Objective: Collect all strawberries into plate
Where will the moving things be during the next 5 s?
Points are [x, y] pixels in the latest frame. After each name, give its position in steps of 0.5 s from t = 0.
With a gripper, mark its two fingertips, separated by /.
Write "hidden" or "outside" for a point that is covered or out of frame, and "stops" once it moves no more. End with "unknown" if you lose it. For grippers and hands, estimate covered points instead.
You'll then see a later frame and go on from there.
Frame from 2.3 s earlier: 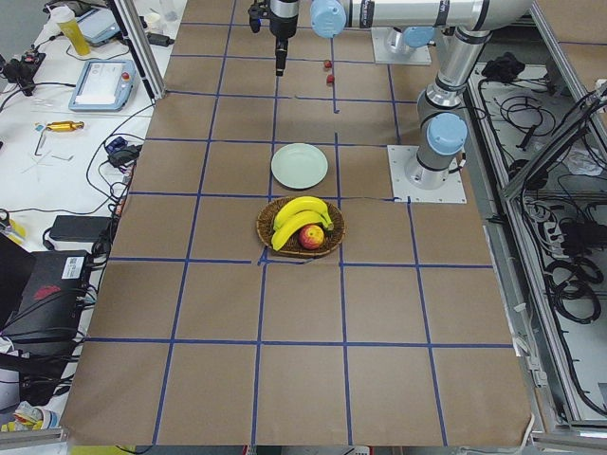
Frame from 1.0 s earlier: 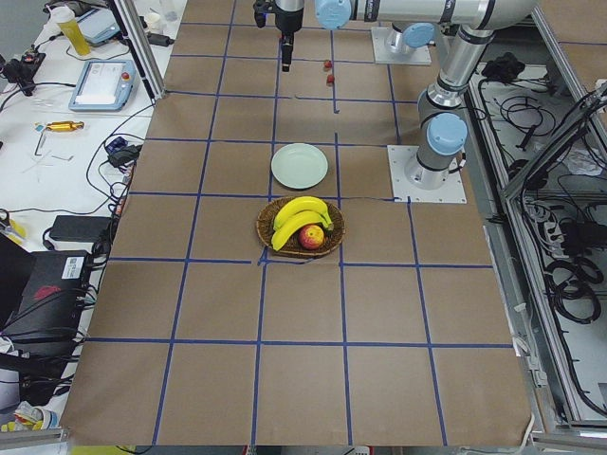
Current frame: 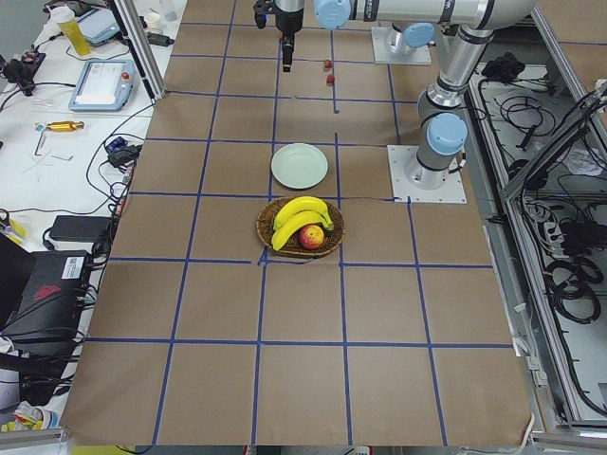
robot's right gripper: outside outside outside outside [278, 15]/[276, 3] [281, 35]/[277, 24] [286, 41]/[283, 30] [287, 43]/[285, 36] [282, 41]/[282, 37] [273, 60]/[274, 56] [290, 92]/[292, 88]

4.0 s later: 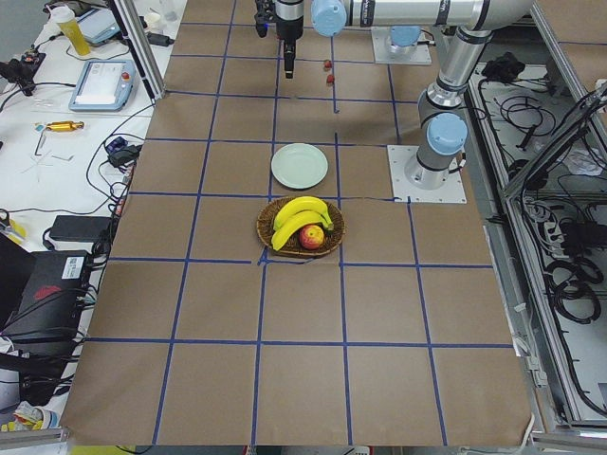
red strawberry: [327, 64] [327, 64] [327, 64] [327, 64] [327, 64] [327, 64] [327, 64] [327, 64] [315, 67] [307, 83] [312, 103]
robot's right gripper: [282, 41]/[282, 37] [273, 60]/[274, 56] [290, 92]/[292, 88] [302, 106]/[304, 100] [296, 91]/[301, 77] [316, 65]/[317, 50] [331, 67]/[330, 53] [329, 68]/[329, 61] [319, 67]/[319, 62] [305, 83]/[306, 78] [312, 111]/[314, 107]

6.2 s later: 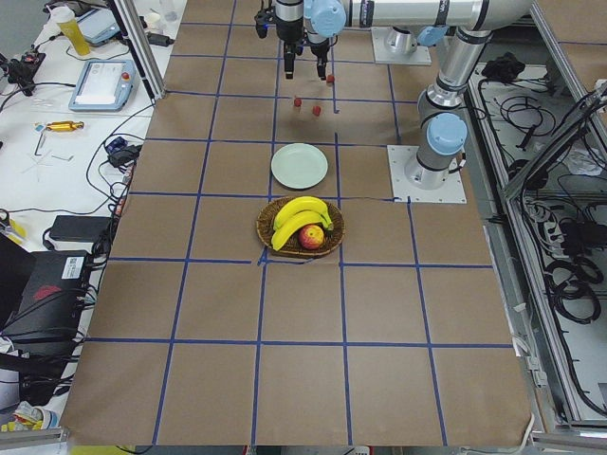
red strawberry: [330, 80] [327, 79] [323, 79] [317, 80] [302, 86] [295, 103] [290, 117] stops
robot's left gripper: [290, 80]/[290, 61] [290, 81]/[291, 62] [290, 81]/[291, 62] [290, 81]/[291, 62] [290, 80]/[291, 62] [290, 81]/[291, 62] [290, 81]/[291, 62] [289, 81]/[290, 62] [290, 82]/[290, 64] [287, 89]/[288, 71] [284, 113]/[285, 96]
robot's right gripper: [324, 81]/[326, 65] [330, 84]/[331, 69] [332, 83]/[333, 77] [317, 83]/[318, 78] [295, 94]/[297, 91] [295, 112]/[298, 108] [296, 113]/[301, 103] [289, 59]/[295, 45] [294, 9]/outside outside outside

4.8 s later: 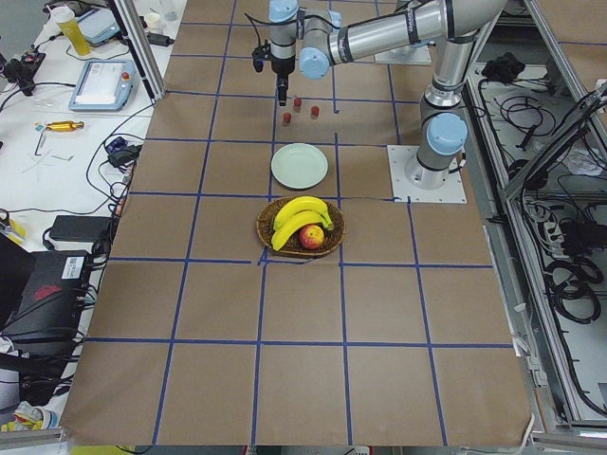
red strawberry: [315, 111] [315, 111] [315, 112] [315, 112] [315, 112] [315, 112] [315, 112] [315, 112] [315, 112] [309, 122] [302, 133]
red strawberry: [286, 118] [286, 118] [286, 119] [283, 123] [280, 131] [299, 154] [309, 168] [310, 173] stops
robot's left gripper: [283, 105]/[284, 87] [284, 123]/[284, 106] [286, 126]/[286, 112] [285, 124]/[286, 117] [279, 135]/[280, 129] [294, 160]/[295, 153] [291, 137]/[294, 121] [303, 109]/[304, 94] [311, 114]/[311, 100] [313, 116]/[313, 108] [302, 118]/[303, 113]

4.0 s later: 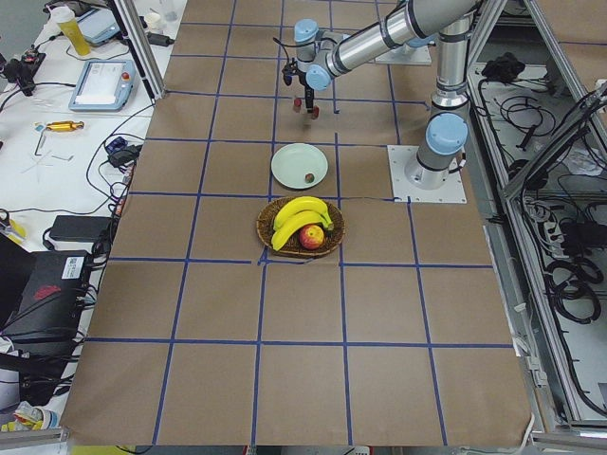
red strawberry: [315, 112] [309, 122] [302, 133] [296, 144] [299, 164] stops
red strawberry: [298, 102] hidden hidden hidden [298, 102] [298, 102] [298, 102] [298, 104] [298, 105] [301, 125] [305, 145]
robot's left gripper: [311, 114]/[311, 100] [313, 116]/[313, 108] [302, 118]/[303, 113] [294, 152]/[295, 146] [292, 152]/[294, 137] [286, 113]/[285, 97] [293, 108]/[291, 94] [296, 111]/[295, 102] [297, 111]/[297, 106] [294, 140]/[295, 133] [297, 153]/[299, 143]

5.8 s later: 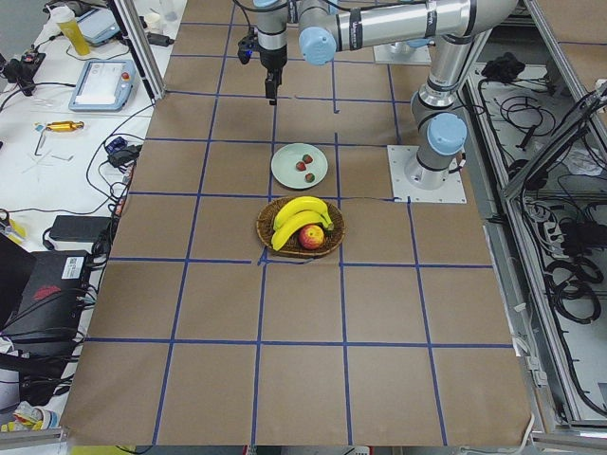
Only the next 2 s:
robot's left gripper: [273, 99]/[278, 80] [281, 71]/[287, 54] [286, 69]/[288, 51] stops

